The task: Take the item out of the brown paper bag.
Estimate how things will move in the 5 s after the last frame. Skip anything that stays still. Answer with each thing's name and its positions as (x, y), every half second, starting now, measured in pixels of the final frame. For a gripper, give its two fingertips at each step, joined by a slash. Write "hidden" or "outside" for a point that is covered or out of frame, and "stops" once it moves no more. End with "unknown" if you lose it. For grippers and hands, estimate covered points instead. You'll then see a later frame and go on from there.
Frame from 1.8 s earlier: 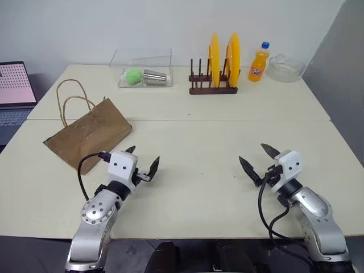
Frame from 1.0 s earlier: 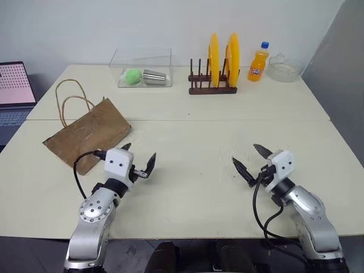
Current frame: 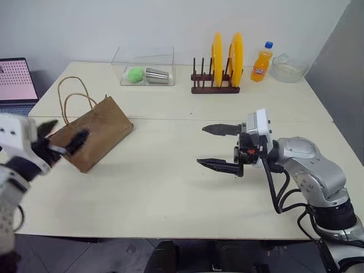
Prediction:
brown paper bag: (88, 132) (86, 132) (86, 132) (89, 128) (128, 116) (170, 113) (188, 110) (194, 111) (188, 117) (186, 118) (181, 118)
left gripper: (58, 120)/(89, 131) (52, 95)/(80, 105) (64, 92)/(75, 97) (83, 81)/(85, 84) (130, 63)/(132, 66) (179, 63)/(181, 65) (201, 58)/(202, 61) (204, 61)/(205, 64) (200, 74)/(201, 76) (176, 78)/(182, 90) (149, 95)/(159, 111)
right gripper: (202, 129)/(197, 160) (201, 129)/(195, 162) (202, 130)/(196, 163) (205, 131)/(199, 164) (216, 136)/(208, 168) (231, 142)/(219, 171) (239, 145)/(224, 172) (240, 144)/(225, 170) (239, 142)/(224, 168) (233, 140)/(218, 167) (232, 126)/(217, 152)

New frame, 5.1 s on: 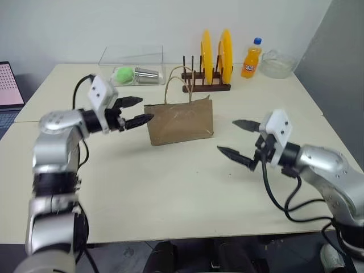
brown paper bag: (180, 118) (183, 118) (184, 119) (188, 132) (191, 146) (193, 156) (193, 156) (193, 156) (193, 156) (194, 156) (194, 153)
left gripper: (143, 100)/(154, 115) (129, 131)/(149, 141) (150, 143)/(168, 156) (153, 147)/(169, 166) (156, 151)/(169, 176) (166, 154)/(173, 188) (192, 170)/(188, 201) (204, 177)/(194, 206) (209, 179)/(197, 205) (205, 190)/(200, 197) (204, 181)/(202, 183)
right gripper: (232, 122)/(217, 147) (217, 77)/(213, 81) (207, 98)/(205, 104) (209, 111)/(208, 117) (211, 124)/(210, 131) (217, 144)/(218, 158) (223, 174)/(219, 195) (228, 188)/(223, 213) (230, 188)/(224, 213) (230, 188)/(224, 213) (221, 191)/(217, 210)

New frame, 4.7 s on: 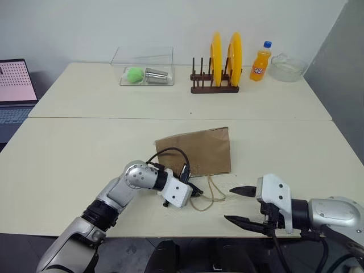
brown paper bag: (194, 156) (194, 151) (194, 145) (194, 142) (194, 140) (195, 139) (195, 141) (196, 140) (196, 140) (194, 140) (192, 138)
left gripper: (203, 192)/(201, 195) (205, 174)/(203, 176) (207, 156)/(205, 158) (202, 123)/(202, 127) (198, 90)/(199, 93) (202, 95)/(203, 97) (204, 106)/(205, 109) (204, 104)/(205, 107) (205, 102)/(206, 105) (206, 101)/(206, 104) (201, 101)/(201, 104)
right gripper: (229, 191)/(224, 216) (216, 191)/(213, 206) (203, 191)/(202, 195) (201, 193)/(201, 196) (201, 196)/(201, 201) (204, 184)/(204, 199) (202, 146)/(200, 166) (193, 140)/(190, 154) (193, 138)/(191, 152) (194, 138)/(193, 151) (197, 140)/(197, 152)

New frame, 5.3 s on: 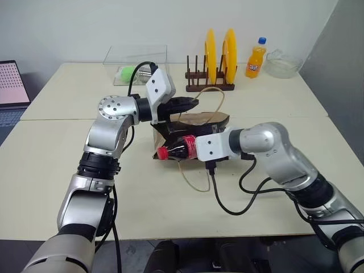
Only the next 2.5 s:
cola bottle with red cap: (192, 147) (227, 147) (262, 146) (267, 151) stops
right gripper: (200, 140)/(201, 154) (232, 140)/(232, 155) (264, 139)/(263, 157) (263, 140)/(259, 160) (252, 136)/(244, 160) (241, 132)/(229, 161)

